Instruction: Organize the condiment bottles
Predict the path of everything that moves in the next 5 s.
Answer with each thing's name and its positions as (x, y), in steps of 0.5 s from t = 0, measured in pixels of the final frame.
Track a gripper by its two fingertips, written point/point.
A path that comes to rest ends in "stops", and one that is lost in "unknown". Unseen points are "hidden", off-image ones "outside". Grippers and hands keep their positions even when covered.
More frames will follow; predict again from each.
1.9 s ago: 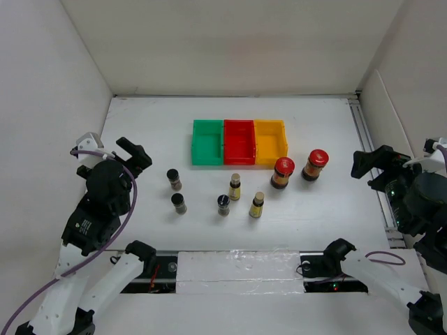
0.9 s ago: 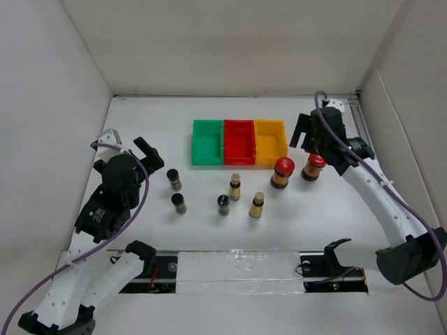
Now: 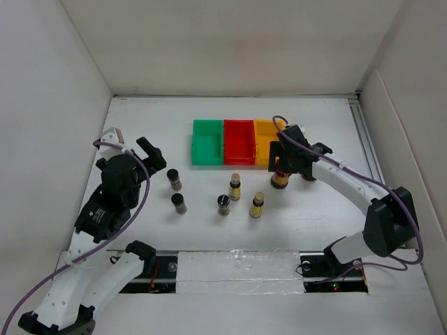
red-lidded sauce jar: (282, 172) (282, 174) (268, 148) (250, 132) (242, 127) stops
robot's left gripper: (133, 161)/(159, 149) (135, 161)/(161, 149) (136, 161)/(162, 149) (138, 161)/(165, 150) (140, 160)/(166, 150) (143, 160)/(169, 150) (145, 159)/(171, 150) (147, 159)/(173, 150) stops
robot's right gripper: (272, 168)/(294, 169) (274, 170)/(292, 171) (261, 129)/(281, 129) (231, 115)/(249, 114) (234, 121)/(251, 120) (230, 124)/(251, 123) (245, 96)/(270, 96) (303, 139)/(328, 147) (314, 144)/(337, 153) (306, 155)/(326, 163) (305, 155)/(322, 162)

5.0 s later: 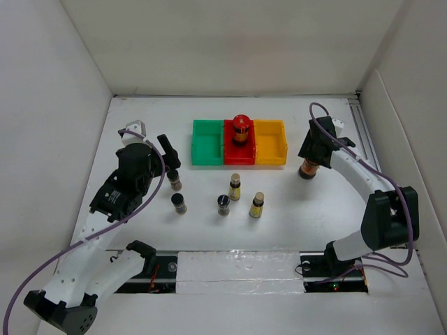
red-lidded sauce jar: (312, 163) (272, 140) (243, 142) stops
robot's right gripper: (305, 156)/(321, 162) (265, 134)/(284, 137) (235, 137)/(253, 136) (233, 135)/(251, 134) (235, 138)/(252, 138) (233, 138)/(252, 138) (235, 130)/(258, 131) (240, 142)/(265, 138) (251, 182)/(270, 176) (254, 199)/(267, 194) (253, 199)/(260, 196)

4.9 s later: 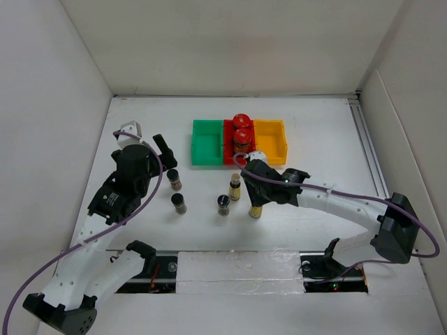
yellow-labelled bottle: (257, 204) (264, 197) (274, 179) (277, 144) (273, 122) (269, 126) stops
yellow-labelled bottle: (235, 187) (235, 187) (235, 187) (235, 187) (235, 187) (235, 187) (235, 187) (235, 187) (235, 187) (235, 187) (239, 178)
robot's right gripper: (252, 199)/(260, 196) (257, 198)/(264, 196) (271, 171)/(279, 170) (273, 124)/(281, 124) (273, 115)/(280, 115) (264, 117)/(274, 116) (264, 106)/(282, 106) (246, 122)/(269, 120) (219, 176)/(239, 170) (230, 187)/(243, 183) (235, 183)/(245, 180)

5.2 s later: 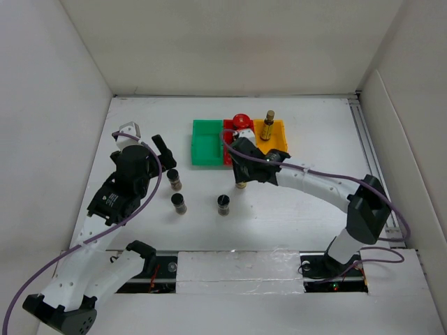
yellow-labelled bottle: (241, 175) (260, 149) (271, 134) (270, 139) (270, 139) hidden hidden hidden hidden (270, 139) (270, 139)
black-capped spice shaker: (174, 179) (174, 179) (174, 179) (174, 179) (174, 179) (174, 179) (174, 179) (174, 179) (176, 169) (184, 136) (202, 128)
robot's left gripper: (144, 160)/(170, 151) (144, 160)/(170, 151) (144, 160)/(170, 151) (144, 160)/(171, 151) (146, 161)/(172, 152) (150, 169)/(176, 160) (158, 174)/(182, 168) (168, 178)/(182, 174) (172, 176)/(179, 174) (182, 134)/(190, 132) (203, 116)/(211, 114)
robot's right gripper: (239, 175)/(249, 172) (267, 139)/(277, 139) (269, 134)/(278, 134) (268, 137)/(277, 137) (266, 131)/(285, 132) (244, 150)/(264, 145) (246, 155)/(267, 150) (248, 157)/(268, 151) (249, 156)/(269, 151) (255, 150)/(276, 146) (257, 151)/(278, 147)

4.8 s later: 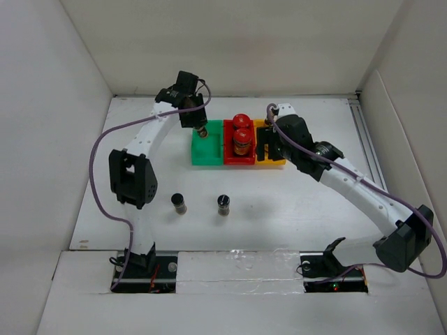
black-capped spice shaker: (200, 127) (205, 129) (209, 131) stops
black-capped spice shaker: (179, 203) (179, 203) (179, 203) (179, 203) (179, 203) (179, 203) (179, 203) (177, 204) (179, 178) (188, 145) (197, 128)
robot's left gripper: (197, 125)/(205, 123) (205, 123)/(212, 121) (202, 128)/(215, 125) (191, 118)/(213, 111) (157, 155)/(180, 142) (165, 189)/(187, 176) (167, 205)/(187, 189) (171, 209)/(185, 200) (177, 199)/(185, 195) (186, 145)/(194, 142) (193, 133)/(202, 132)
robot's right gripper: (257, 149)/(277, 146) (258, 151)/(278, 148) (258, 152)/(279, 149) (261, 152)/(281, 149) (255, 157)/(275, 151) (254, 160)/(275, 154) (254, 161)/(274, 155) (256, 163)/(276, 156) (255, 162)/(275, 155) (259, 157)/(279, 152) (264, 154)/(285, 149)

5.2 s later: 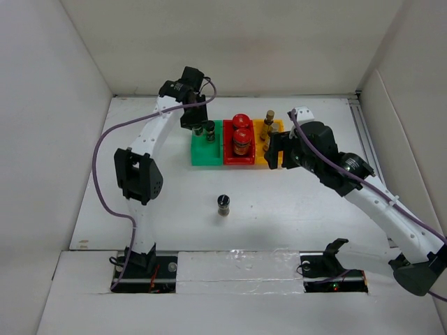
black-capped spice shaker: (197, 125) (200, 132) (201, 139) stops
glossy black-capped spice shaker: (223, 204) (223, 204) (223, 204) (223, 204) (223, 204) (223, 204) (224, 205) (224, 205) (225, 192) (221, 155) (216, 140)
robot's left gripper: (196, 128)/(204, 127) (199, 134)/(207, 134) (200, 141)/(208, 141) (198, 140)/(210, 139) (184, 123)/(209, 120) (207, 181)/(233, 185) (215, 196)/(234, 199) (221, 199)/(232, 201) (220, 197)/(228, 198) (216, 145)/(225, 145) (213, 132)/(221, 132)
robot's right gripper: (265, 155)/(286, 151) (264, 156)/(285, 152) (263, 156)/(283, 152) (261, 157)/(281, 153) (260, 158)/(281, 153) (279, 151)/(302, 148) (279, 151)/(303, 148) (277, 152)/(300, 149) (277, 152)/(300, 149) (276, 152)/(299, 149) (273, 154)/(296, 150)

